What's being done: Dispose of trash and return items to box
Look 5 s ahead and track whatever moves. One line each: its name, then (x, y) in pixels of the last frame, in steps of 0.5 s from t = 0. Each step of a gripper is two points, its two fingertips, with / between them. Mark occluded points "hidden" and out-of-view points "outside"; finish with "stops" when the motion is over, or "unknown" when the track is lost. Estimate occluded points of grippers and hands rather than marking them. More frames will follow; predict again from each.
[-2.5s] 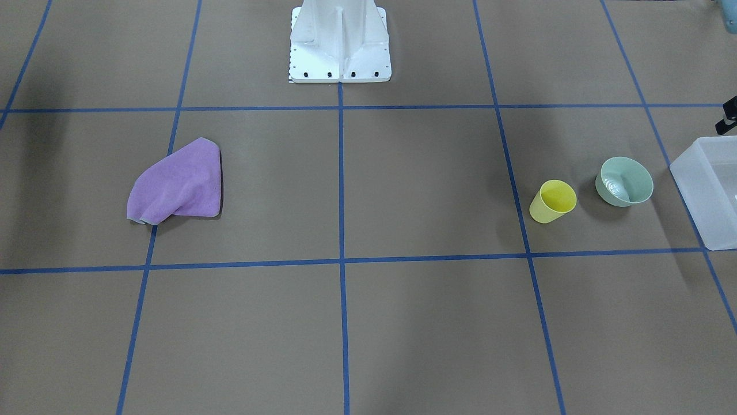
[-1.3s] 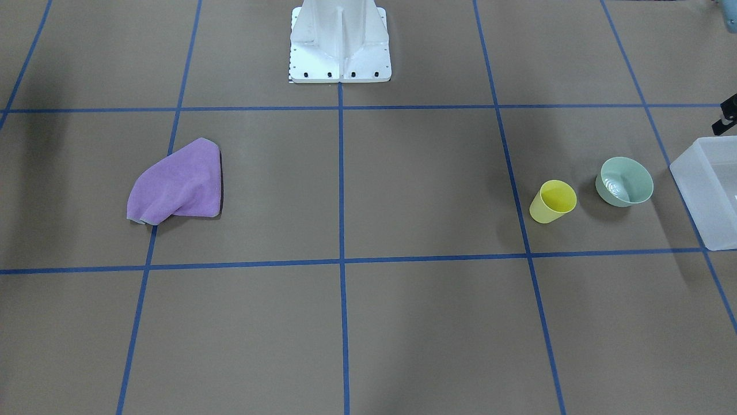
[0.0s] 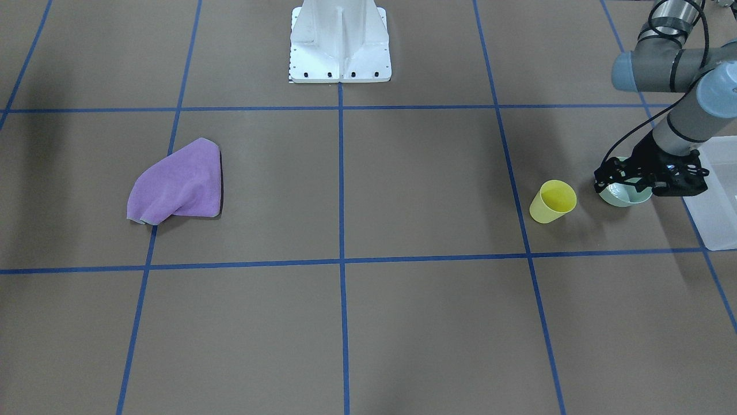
pale green bowl: (624, 182) (617, 180) (610, 178) (652, 180) (711, 184) hidden hidden hidden hidden hidden (729, 191)
robot's left gripper: (634, 189)/(596, 189) (615, 184)/(582, 185) (587, 180)/(584, 180) (606, 168)/(605, 168) (688, 174)/(687, 174) outside outside outside outside outside outside/(736, 197)
robot's right gripper: outside outside outside outside (90, 188)/(43, 191) (164, 183)/(123, 184) (198, 182)/(159, 181) (206, 184)/(167, 182) (212, 188)/(174, 186) (217, 191)/(183, 188) (197, 191)/(194, 190)

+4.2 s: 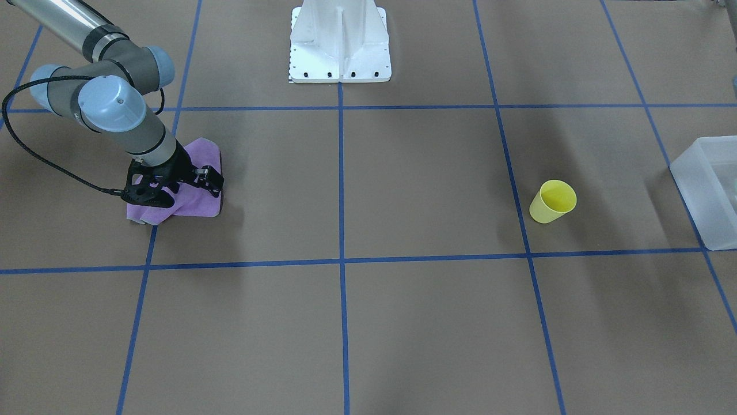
purple cloth: (180, 186) (178, 186) (162, 187) (103, 184) (11, 160) hidden hidden hidden hidden hidden hidden
yellow cup: (553, 201) (553, 201) (553, 201) (553, 201) (553, 201) (553, 201) (553, 201) (553, 201) (553, 201) (563, 199) (580, 197)
robot's left gripper: outside outside outside/(736, 207) (715, 224)/(675, 230) (670, 230)/(632, 237) (652, 230)/(615, 238) (636, 230)/(598, 238) (596, 206)/(559, 210) (586, 191)/(551, 194) (571, 194)/(562, 195) (575, 192)/(573, 192)
robot's right gripper: (217, 191)/(180, 188) (209, 191)/(190, 189) (182, 191)/(181, 190) (90, 183)/(89, 183) outside outside outside outside outside outside outside

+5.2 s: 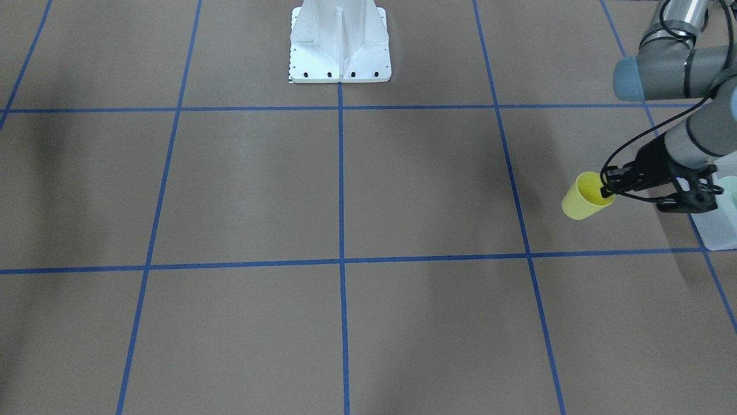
robot's left gripper: (602, 194)/(601, 194) (733, 191)/(731, 191) outside outside outside outside outside outside outside (735, 143)/(688, 138) (734, 147)/(687, 144)
robot's right gripper: outside outside (5, 166)/outside (6, 166)/outside (6, 166)/outside (8, 165)/outside (8, 166)/outside (8, 166)/outside (8, 166)/outside (8, 168)/outside outside

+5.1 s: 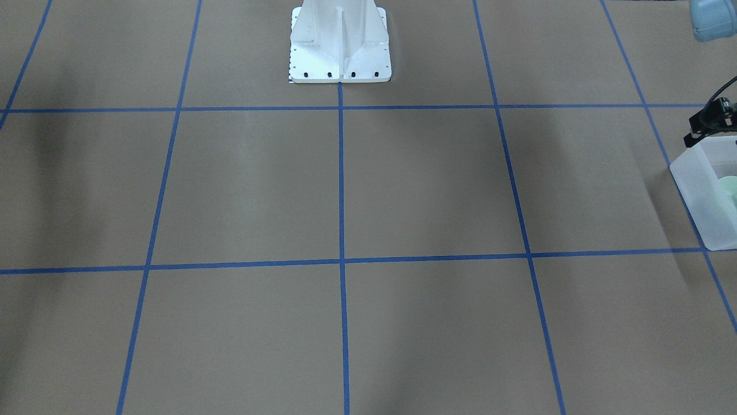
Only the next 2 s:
robot's left gripper: (735, 147)/(687, 144) outside/(695, 137) outside/(705, 135) stops

